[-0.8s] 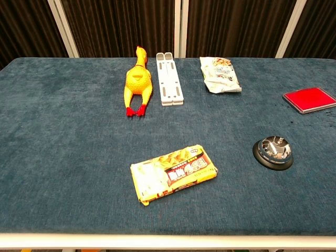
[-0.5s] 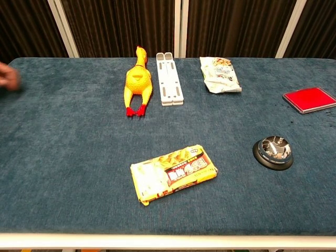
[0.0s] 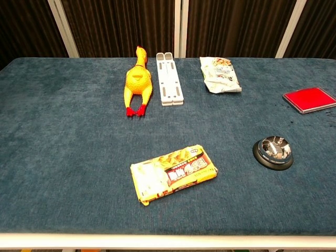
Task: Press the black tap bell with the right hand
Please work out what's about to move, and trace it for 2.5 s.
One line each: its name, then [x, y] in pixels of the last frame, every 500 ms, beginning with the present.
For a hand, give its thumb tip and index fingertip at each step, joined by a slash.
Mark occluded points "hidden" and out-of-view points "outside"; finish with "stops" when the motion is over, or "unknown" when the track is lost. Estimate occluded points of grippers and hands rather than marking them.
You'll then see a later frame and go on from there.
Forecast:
right robot hand: outside outside [326, 165]/[289, 137] [320, 162]/[284, 135] [319, 162]/[282, 135] [318, 166]/[280, 137]

